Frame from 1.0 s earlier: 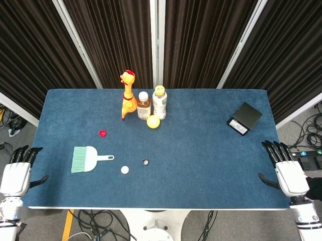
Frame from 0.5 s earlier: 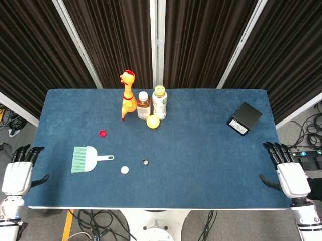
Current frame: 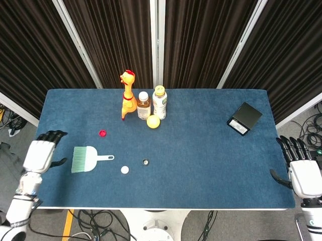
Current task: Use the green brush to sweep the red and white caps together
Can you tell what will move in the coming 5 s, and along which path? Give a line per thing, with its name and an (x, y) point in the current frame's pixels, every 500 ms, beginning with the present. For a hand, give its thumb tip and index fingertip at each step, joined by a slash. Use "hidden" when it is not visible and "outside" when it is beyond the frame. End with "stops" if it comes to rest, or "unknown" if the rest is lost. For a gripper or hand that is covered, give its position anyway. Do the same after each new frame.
green brush: (90, 159) (90, 159) (90, 159) (89, 159) (89, 160) (88, 156) (87, 143) (94, 134) (107, 136) (123, 144) (133, 152)
left hand: (66, 159)/(67, 133) (97, 160)/(100, 141) (101, 161)/(105, 149) (102, 162)/(107, 153) (102, 162)/(106, 154) (100, 159)/(104, 150) (96, 146)/(100, 136) (102, 135)/(104, 125) (114, 134)/(117, 125) (130, 144)/(134, 135) (139, 155)/(144, 146)
right hand: (271, 170)/(277, 138) (273, 170)/(278, 138) (274, 170)/(280, 138) (276, 170)/(282, 138) (277, 170)/(284, 139) (279, 171)/(286, 139) (281, 172)/(289, 140) (282, 173)/(291, 140) stops

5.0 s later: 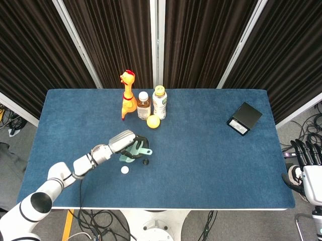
green brush: (134, 152) (139, 149) (141, 158) (134, 157) (123, 157) (119, 168) (131, 173) (141, 167) (141, 159) (122, 152) (104, 149)
white cap: (125, 170) (125, 170) (124, 172) (124, 175) (124, 176) (124, 176) hidden hidden (143, 170) stops
left hand: (139, 156)/(145, 147) (145, 152)/(151, 144) (148, 162)/(154, 154) (141, 160)/(146, 151) (129, 157)/(132, 147) (124, 169)/(126, 157) (136, 174)/(138, 162) (146, 169)/(148, 158) (146, 161)/(148, 149) (129, 155)/(133, 143) (113, 155)/(117, 145)
right hand: (283, 174)/(291, 141) (283, 174)/(292, 141) (283, 174)/(292, 141) (282, 173)/(291, 140) (279, 170)/(285, 137) (279, 167)/(284, 134) (282, 169)/(288, 136) (283, 170)/(291, 137) stops

